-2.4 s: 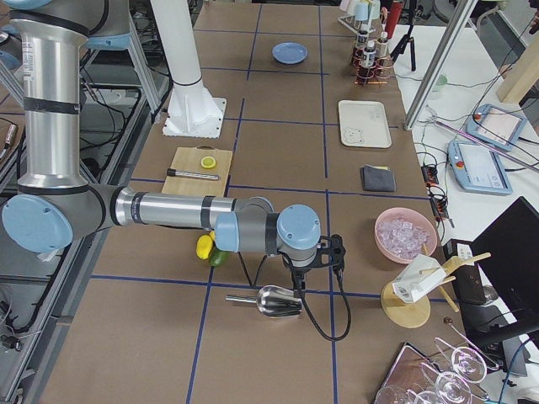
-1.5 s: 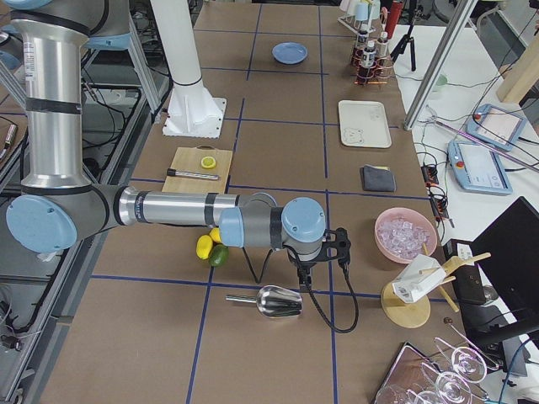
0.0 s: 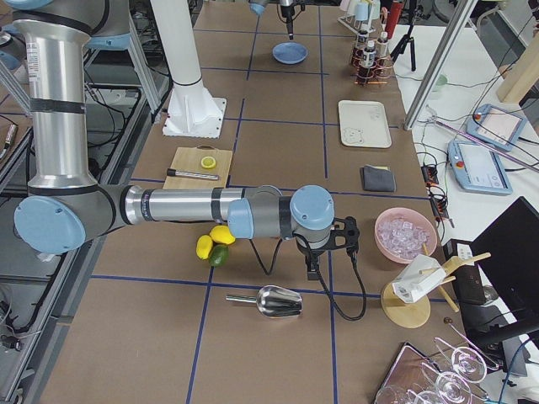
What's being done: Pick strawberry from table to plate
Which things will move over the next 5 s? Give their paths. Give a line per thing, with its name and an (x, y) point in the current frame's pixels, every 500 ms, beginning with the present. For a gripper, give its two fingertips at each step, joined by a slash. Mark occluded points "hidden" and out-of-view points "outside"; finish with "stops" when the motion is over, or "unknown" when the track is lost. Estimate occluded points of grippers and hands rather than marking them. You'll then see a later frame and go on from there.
blue plate: (290, 53) (290, 53) (290, 53) (289, 53) (289, 54) (297, 48) (302, 62) (303, 79) (291, 98) (279, 117) (279, 118)
robot's left gripper: (290, 36)/(290, 41) (291, 40)/(290, 45) (290, 42)/(290, 47) (290, 45)/(290, 48) (289, 46)/(289, 47) (296, 40)/(296, 40) (307, 45)/(307, 45) (293, 76)/(294, 77) (275, 102)/(275, 102) (272, 106)/(272, 107) (272, 99)/(276, 102)
robot's right gripper: (312, 240)/(313, 271) (312, 237)/(313, 268) (313, 236)/(313, 267) (313, 237)/(313, 268) (313, 236)/(313, 267) (312, 233)/(313, 263) (318, 221)/(319, 248) (313, 210)/(312, 235) (304, 208)/(302, 232) (299, 208)/(297, 231) (292, 212)/(290, 235)

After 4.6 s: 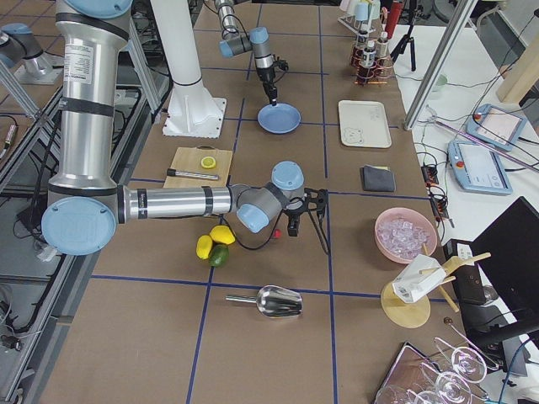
robot's left gripper: (272, 105)/(273, 106) (273, 94)/(279, 99) (276, 89)/(282, 94) (277, 89)/(282, 93) (277, 89)/(283, 93) (277, 89)/(282, 93) (277, 89)/(282, 93) (278, 87)/(284, 92) (289, 77)/(295, 81) (299, 62)/(303, 68) (310, 41)/(311, 49)
robot's right gripper: (298, 208)/(295, 231) (288, 214)/(286, 236) (277, 220)/(276, 241) (276, 219)/(276, 238) (277, 221)/(276, 239) (279, 224)/(278, 242) (280, 228)/(279, 239) (283, 224)/(283, 232) (296, 193)/(296, 201) (301, 142)/(300, 148) (287, 117)/(285, 122)

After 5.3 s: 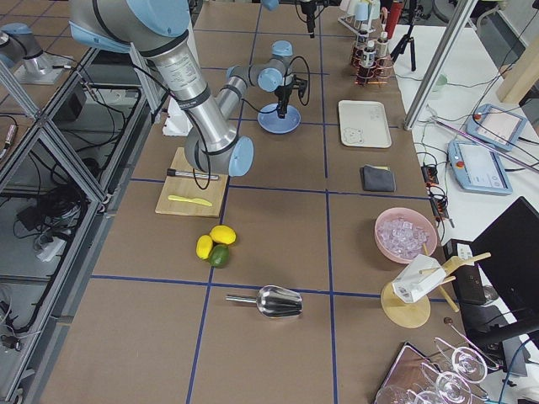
robot's left gripper: (312, 30)/(311, 40) (314, 20)/(312, 29) (315, 19)/(313, 28) (315, 18)/(314, 27) (317, 11)/(314, 20) outside/(314, 3) outside/(308, 1) outside/(303, 2) outside/(298, 2) stops
robot's right gripper: (284, 114)/(282, 119) (284, 116)/(283, 120) (283, 116)/(281, 121) (290, 105)/(285, 118) (309, 104)/(305, 119) (322, 140)/(324, 159) (310, 198)/(319, 222) (285, 247)/(294, 276) (284, 256)/(292, 287) (287, 257)/(295, 287) (289, 262)/(296, 293)

